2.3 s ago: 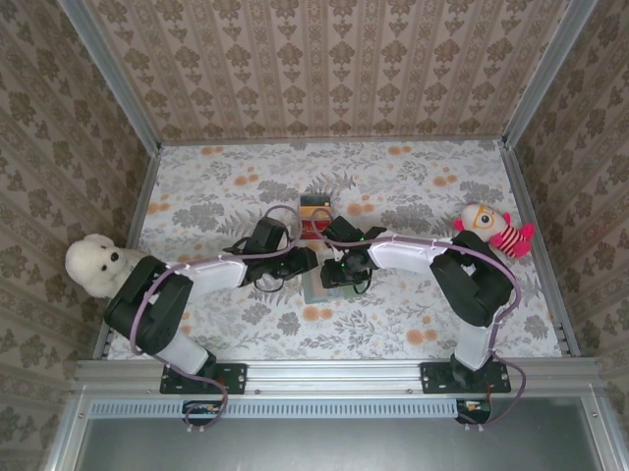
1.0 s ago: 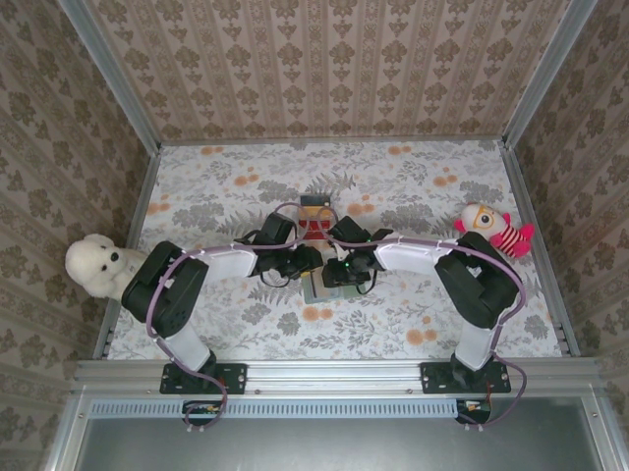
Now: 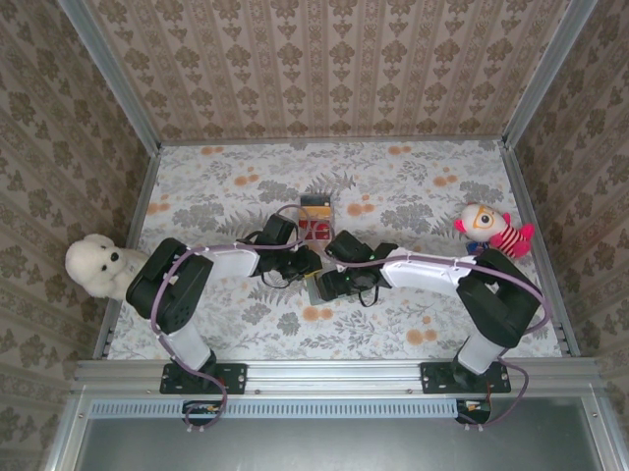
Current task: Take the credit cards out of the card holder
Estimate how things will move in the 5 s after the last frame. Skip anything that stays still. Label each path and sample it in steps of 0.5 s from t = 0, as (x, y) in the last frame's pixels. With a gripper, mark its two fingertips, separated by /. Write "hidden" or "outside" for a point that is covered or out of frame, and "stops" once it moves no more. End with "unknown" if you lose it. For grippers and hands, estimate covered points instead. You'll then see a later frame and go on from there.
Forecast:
pale green card holder: (334, 281) (335, 281) (335, 281) (337, 280) (345, 279) (351, 277) (352, 277) (352, 277) (352, 278) (351, 279) (345, 280)
orange credit card: (327, 282) (328, 282) (329, 282) (333, 281) (336, 282) (345, 280) (346, 279) (345, 279) (343, 280) (341, 280) (334, 280)
robot's left gripper: (317, 271)/(321, 268) (318, 270)/(322, 268) (312, 265)/(316, 262) (318, 272)/(321, 270) (315, 278)/(317, 277) (314, 278)/(316, 277) (336, 265)/(338, 265) (338, 273)/(340, 273) (337, 273)/(341, 272) (307, 266)/(323, 261) (284, 277)/(309, 264)
robot's right gripper: (326, 291)/(347, 284) (325, 293)/(348, 285) (330, 288)/(345, 285) (334, 284)/(346, 283) (341, 281)/(357, 280) (357, 278)/(373, 278) (359, 275)/(376, 276) (372, 269)/(388, 271) (374, 251)/(391, 253) (347, 280)/(359, 280) (337, 286)/(349, 286)

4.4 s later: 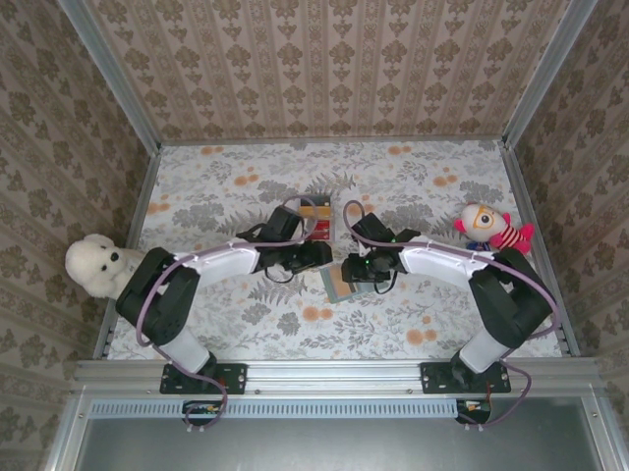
robot's left gripper: (315, 264)/(330, 259) (288, 274)/(311, 263) (280, 279)/(305, 265) (282, 272)/(303, 260) (308, 269)/(318, 264) (321, 264)/(328, 260) (325, 261)/(332, 257) (323, 267)/(330, 264) (325, 267)/(332, 265) (327, 267)/(333, 264) (332, 267)/(337, 265)
robot's right gripper: (347, 276)/(360, 276) (340, 286)/(353, 287) (331, 280)/(354, 278) (335, 281)/(356, 278) (338, 279)/(354, 278) stops

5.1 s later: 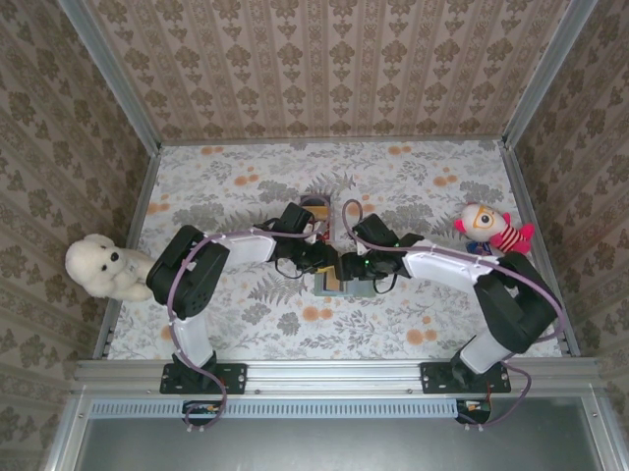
orange credit card: (335, 276) (346, 276) (355, 277) stops
robot's left gripper: (332, 268)/(338, 265) (345, 272)/(353, 269) (348, 262)/(355, 259) (340, 268)/(345, 266) (342, 269)/(347, 266) (341, 273)/(347, 270) (342, 273)/(347, 270) (341, 272)/(346, 270) (338, 272)/(341, 271) (337, 272)/(341, 270) (346, 284)/(351, 281)
robot's right gripper: (340, 273)/(358, 271) (364, 247)/(390, 251) (368, 250)/(388, 254) (361, 268)/(368, 270) stops

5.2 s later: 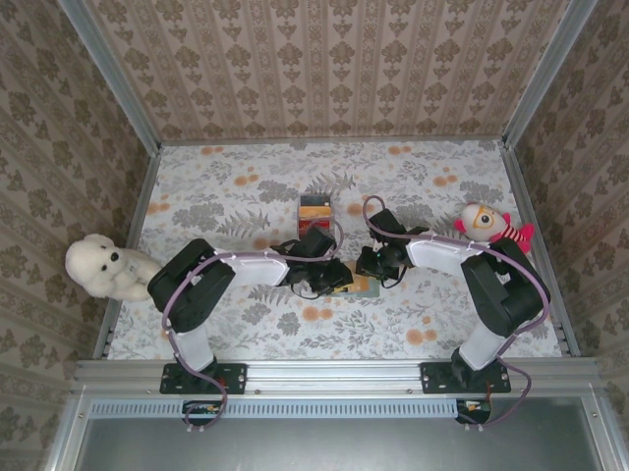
orange credit card: (358, 276) (358, 276) (358, 276) (358, 276) (359, 275) (359, 275) (355, 274) (351, 274) (344, 271) (331, 258) (335, 240)
robot's left gripper: (345, 286)/(350, 284) (343, 287)/(352, 283) (345, 287)/(352, 284) (346, 286)/(352, 283) (346, 283)/(352, 280) (348, 281)/(353, 278) (350, 279)/(350, 279) (345, 280)/(346, 280) (335, 276)/(335, 276) (321, 267)/(321, 267) (327, 246)/(327, 246)
robot's right gripper: (361, 272)/(368, 274) (361, 272)/(368, 274) (362, 273)/(368, 275) (362, 273)/(368, 275) (360, 271)/(369, 274) (360, 271)/(369, 274) (362, 272)/(372, 276) (365, 273)/(376, 276) (366, 272)/(376, 275) (352, 251)/(367, 256) (336, 232)/(351, 242)

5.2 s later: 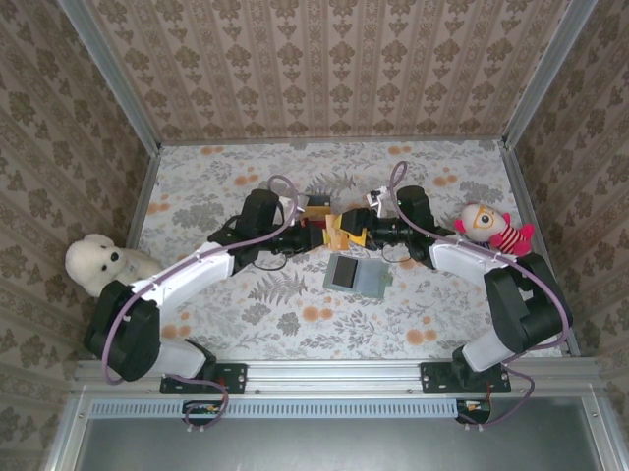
orange credit card: (336, 233) (334, 226) (332, 222) (326, 214) (320, 207) (314, 202) (314, 204) (314, 207) stops
robot's left gripper: (327, 240)/(328, 240) (325, 235)/(325, 235) (324, 231)/(326, 229) (329, 222)/(330, 220) (315, 218)/(315, 218) (311, 203)/(311, 203) (314, 198)/(314, 199) (313, 204)/(313, 204) (311, 207)/(311, 207) (311, 205)/(310, 213) (307, 183)/(315, 200)
robot's right gripper: (335, 225)/(345, 234) (337, 219)/(339, 224) (339, 216)/(339, 216) (338, 214)/(338, 214) (346, 219)/(360, 231) (367, 213)/(388, 227) (370, 225)/(392, 241) (369, 227)/(389, 244) (369, 227)/(389, 245) (369, 226)/(388, 244) (365, 240)/(385, 254)

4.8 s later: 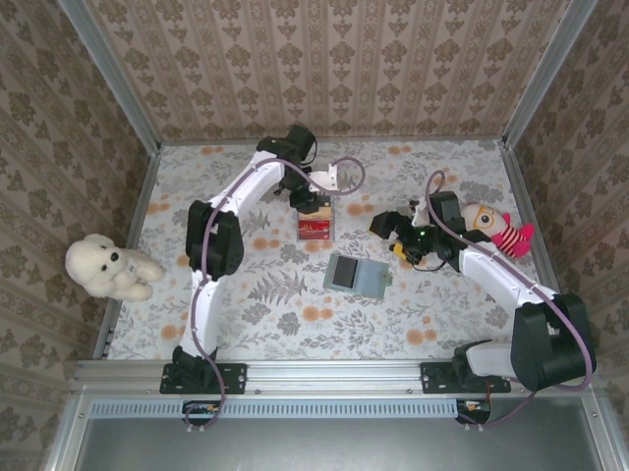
robot's left gripper: (313, 198)/(314, 210) (281, 172)/(304, 189) (274, 224)/(304, 227) (310, 250)/(330, 249) (330, 264)/(335, 264) (336, 268)/(337, 268) stops
robot's right gripper: (369, 229)/(389, 248) (354, 251)/(372, 261) (356, 270)/(364, 275) (357, 274)/(363, 277) (355, 272)/(360, 275) (352, 273)/(356, 275) (354, 273)/(357, 275) (353, 272)/(356, 274) (355, 272)/(356, 273) (364, 272)/(364, 272) (357, 273)/(360, 275)

